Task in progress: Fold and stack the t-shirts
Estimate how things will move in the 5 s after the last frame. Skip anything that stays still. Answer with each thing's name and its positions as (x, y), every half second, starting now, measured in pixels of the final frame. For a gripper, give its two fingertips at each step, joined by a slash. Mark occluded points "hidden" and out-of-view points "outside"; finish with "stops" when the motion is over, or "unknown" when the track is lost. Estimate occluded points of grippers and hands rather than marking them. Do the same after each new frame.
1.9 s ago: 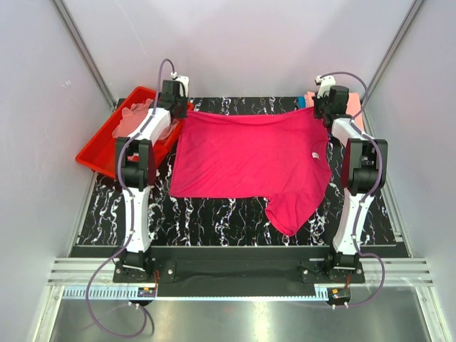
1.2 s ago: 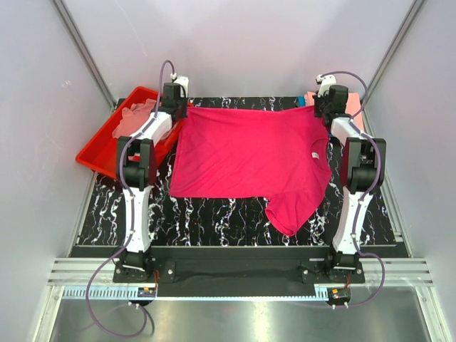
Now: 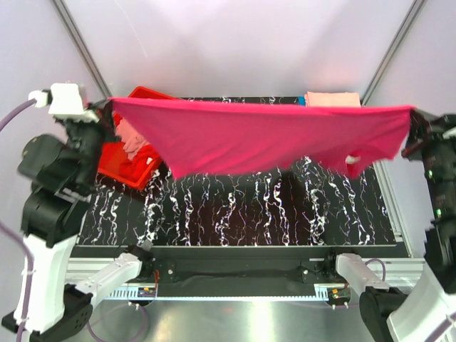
magenta t-shirt: (258, 135) (256, 148) (255, 160) (254, 168) (254, 171) (254, 176) (255, 180) (255, 180) (256, 180) (257, 180) (264, 182)
left gripper: (112, 99)/(112, 103) (141, 106)/(141, 109) (171, 113)/(171, 116) (188, 118)/(188, 120) (186, 122)/(186, 125) (184, 133)/(184, 136) (191, 147)/(190, 150) (193, 161)/(192, 163) (199, 174)/(197, 177) (204, 188)/(202, 190) (210, 200)/(208, 203)
right gripper: (412, 108)/(412, 111) (376, 113)/(376, 116) (339, 118)/(339, 121) (318, 122)/(318, 125) (321, 130)/(321, 132) (323, 142)/(323, 145) (325, 154)/(325, 157) (323, 166)/(325, 169) (323, 174)/(326, 178) (323, 182)/(328, 188) (330, 187)/(336, 195)

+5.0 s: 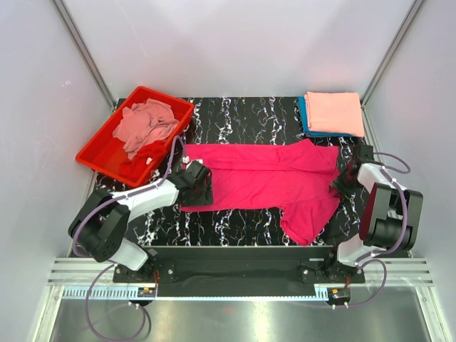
left gripper: (211, 201)/(208, 204) (207, 154)/(197, 156) (209, 155)/(192, 155) (208, 157)/(191, 156) (207, 160)/(190, 158) (207, 161)/(189, 159) (206, 156)/(189, 154) (204, 154)/(189, 154) (198, 170)/(186, 173) (195, 175)/(183, 178) (196, 175)/(183, 178)
right gripper: (331, 187)/(337, 195) (336, 155)/(345, 165) (324, 152)/(334, 158) (325, 152)/(333, 158) (325, 153)/(333, 158) (327, 152)/(335, 158) (333, 148)/(341, 156) (337, 153)/(346, 163) (314, 201)/(326, 215) (303, 214)/(323, 231) (304, 218)/(319, 236)

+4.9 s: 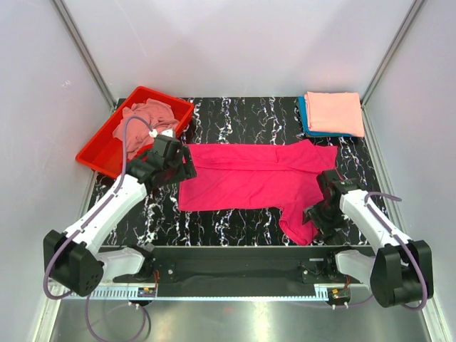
magenta t-shirt: (264, 182) (264, 182) (264, 182) (264, 182) (264, 182) (264, 182) (264, 180) (263, 179) (262, 176) (261, 174) (260, 171)
left gripper: (195, 175)/(183, 178) (197, 174)/(185, 177) (197, 172)/(184, 176) (195, 172)/(182, 177) (189, 172)/(174, 181) (185, 177)/(166, 192) (190, 192)/(174, 208) (192, 200)/(177, 215) (187, 195)/(178, 205) (183, 190)/(178, 194) (183, 180)/(180, 182)
right gripper: (304, 217)/(320, 234) (305, 224)/(316, 242) (304, 223)/(315, 242) (302, 224)/(314, 241) (302, 228)/(310, 241) (302, 228)/(308, 237) (307, 212)/(312, 219) (309, 207)/(314, 212) (310, 194)/(314, 199) (311, 182)/(314, 186) (312, 171)/(314, 175)

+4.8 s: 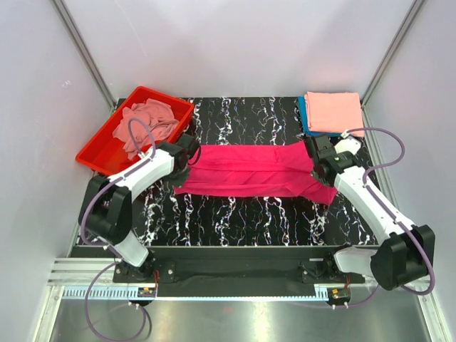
left gripper: (181, 183)/(179, 185) (186, 173)/(183, 175) (186, 170)/(184, 171) (187, 165)/(185, 167) (199, 156)/(179, 172) (198, 160)/(178, 172) (199, 182)/(179, 192) (196, 188)/(177, 198) (193, 186)/(175, 196) (192, 185)/(175, 196) (192, 181)/(178, 191)
right gripper: (312, 174)/(315, 177) (311, 167)/(314, 169) (308, 162)/(311, 165) (307, 158)/(310, 160) (304, 155)/(311, 160) (299, 149)/(310, 153) (311, 168)/(325, 180) (329, 177)/(342, 194) (336, 177)/(347, 194) (340, 178)/(349, 193) (342, 185)/(349, 196)

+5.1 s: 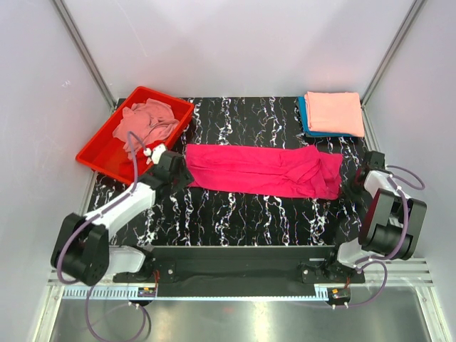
magenta t-shirt: (264, 171) (264, 172) (264, 172) (264, 176) (262, 186) stops
left gripper: (192, 180)/(179, 189) (190, 181)/(176, 195) (190, 176)/(176, 192) (189, 180)/(175, 194) (184, 189)/(171, 201) (186, 177)/(171, 193) (202, 166)/(189, 172) (207, 166)/(195, 170) (211, 165)/(199, 169) stops
right gripper: (343, 187)/(349, 197) (343, 188)/(350, 199) (343, 187)/(351, 199) (344, 190)/(351, 202) (345, 198)/(353, 210) (350, 191)/(358, 204) (318, 185)/(333, 202) (316, 180)/(330, 196) (316, 177)/(329, 192) (317, 174)/(325, 184) (317, 166)/(321, 171)

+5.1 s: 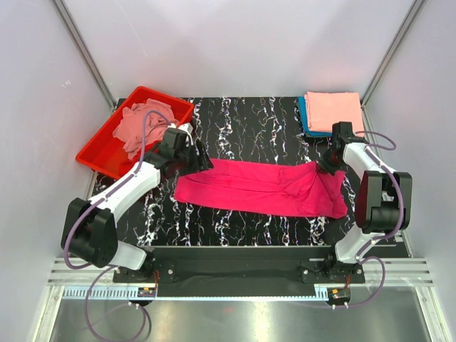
left gripper: (212, 167)/(200, 170) (214, 168)/(201, 172) (214, 171)/(202, 174) (215, 172)/(202, 174) (215, 171)/(202, 174) (214, 170)/(202, 173) (214, 170)/(202, 173) (214, 170)/(202, 173) (220, 173)/(208, 176) (257, 184)/(246, 184) (287, 187)/(275, 185)
right gripper: (317, 165)/(321, 170) (311, 161)/(314, 164) (309, 158)/(314, 162) (304, 155)/(316, 162) (300, 160)/(314, 172) (295, 175)/(310, 191) (293, 175)/(303, 186) (287, 168)/(294, 175) (286, 160)/(302, 170) (318, 174)/(329, 185) (329, 193)/(338, 206)

